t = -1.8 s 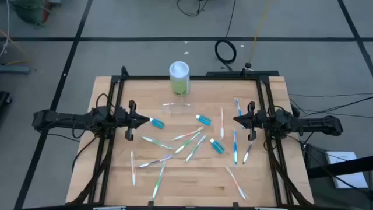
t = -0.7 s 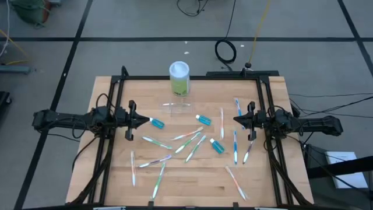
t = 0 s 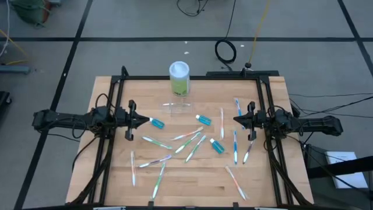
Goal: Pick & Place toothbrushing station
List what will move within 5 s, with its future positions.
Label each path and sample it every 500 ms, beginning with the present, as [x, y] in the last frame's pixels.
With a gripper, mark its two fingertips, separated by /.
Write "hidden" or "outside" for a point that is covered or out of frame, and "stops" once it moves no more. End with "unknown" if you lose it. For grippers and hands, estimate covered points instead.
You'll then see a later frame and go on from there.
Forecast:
robot's left gripper: [150, 119]/[150, 120] [150, 120]/[150, 121] [150, 119]/[150, 120] [150, 118]/[149, 119] [149, 103]/[149, 104] [157, 108]/[157, 109] [162, 113]/[162, 114] [161, 119]/[162, 125] [168, 139]/[167, 146] [166, 146]/[166, 151] [168, 143]/[168, 144]
robot's right gripper: [234, 119]/[234, 119] [234, 119]/[234, 119] [234, 119]/[234, 119] [234, 119]/[234, 119] [234, 119]/[234, 119] [234, 119]/[234, 119] [239, 115]/[239, 115] [236, 108]/[237, 107] [231, 112]/[232, 108] stops

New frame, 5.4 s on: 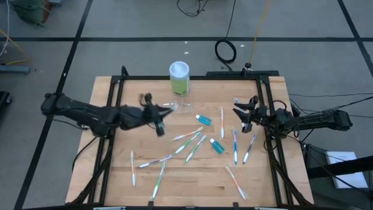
green and white toothbrush: [168, 115] [166, 98] [165, 97] [164, 94] [167, 88] [171, 86] [173, 86] [170, 93] [166, 98] [165, 98] [169, 98]
robot's left gripper: [173, 108]/[174, 109] [171, 92]/[171, 93] [171, 94]/[171, 95] [166, 87]/[166, 87] [169, 83]/[169, 84] [168, 79]/[168, 80] [175, 80]/[176, 80] [175, 89]/[176, 90] [168, 93]/[171, 95] [164, 94]/[168, 96] [167, 98]/[170, 101]

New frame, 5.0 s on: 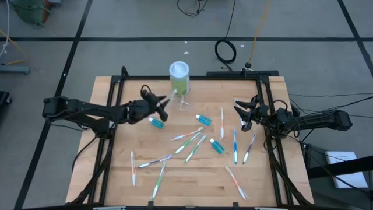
small blue mouthwash bottle: [157, 123] [157, 123] [157, 123] hidden [157, 123] [157, 123] [157, 122] [159, 121] [163, 120] [166, 121] [176, 111]
robot's left gripper: [167, 98]/[170, 101] [171, 120]/[172, 124] [171, 124]/[172, 128] [154, 122]/[154, 126] [149, 118]/[150, 122] [153, 118]/[152, 122] [151, 119]/[151, 123] [153, 119]/[153, 123] [157, 119]/[157, 124] [160, 120]/[160, 124] [174, 111]/[172, 115]
robot's right gripper: [234, 108]/[235, 103] [230, 110]/[231, 106] [210, 125]/[211, 121] [205, 130]/[206, 126] [204, 129]/[204, 125] [204, 124]/[204, 120] stops

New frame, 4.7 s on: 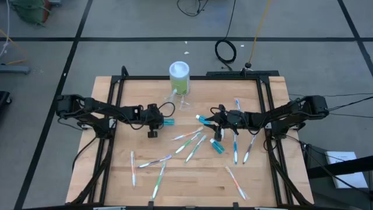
small blue mouthwash bottle: [167, 122] [182, 104] hidden hidden hidden hidden hidden hidden hidden hidden hidden
robot's left gripper: [162, 121]/[162, 124] [178, 98]/[175, 100] [179, 95]/[176, 96] [171, 91]/[168, 92] [175, 98]/[171, 99] [175, 99]/[171, 100] [177, 98]/[170, 100] [184, 96]/[179, 101] [185, 103]/[182, 110] [179, 103]/[178, 111] [177, 98]/[177, 105]

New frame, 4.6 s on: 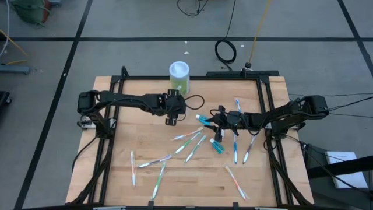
orange and white toothbrush: [222, 123] [222, 123] [222, 123] [222, 123] [222, 123] [222, 123] [222, 123] [222, 123] [222, 122] [224, 117] [212, 99]
robot's left gripper: [178, 102]/[178, 110] [178, 98]/[177, 106] [179, 100]/[178, 107] [175, 92]/[175, 99] [176, 93]/[176, 101] [162, 87]/[165, 95] [157, 100]/[161, 107] [161, 100]/[164, 107] stops
robot's right gripper: [204, 125]/[204, 121] [204, 125]/[204, 121] [204, 125]/[204, 121] [204, 125]/[204, 121] [203, 125]/[204, 121] [203, 128]/[204, 121] [214, 119]/[218, 114] [219, 114]/[223, 111] [220, 114]/[223, 112] [217, 108]/[217, 108] [209, 85]/[209, 84]

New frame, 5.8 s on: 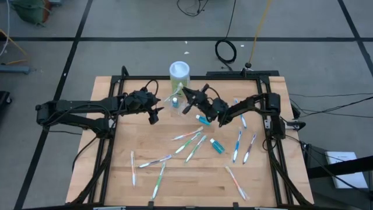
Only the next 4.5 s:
robot's left gripper: [161, 100]/[164, 108] [161, 101]/[164, 108] [161, 101]/[164, 108] [161, 101]/[164, 108] [164, 113]/[166, 120] [164, 131]/[165, 138] [149, 159]/[151, 164] [126, 154]/[134, 156] [123, 156]/[130, 158] [126, 157]/[133, 160]
robot's right gripper: [183, 88]/[183, 87] [182, 85]/[183, 85] [180, 90]/[181, 89] [180, 95]/[183, 92] [189, 104]/[192, 98] [202, 105]/[204, 100] stops

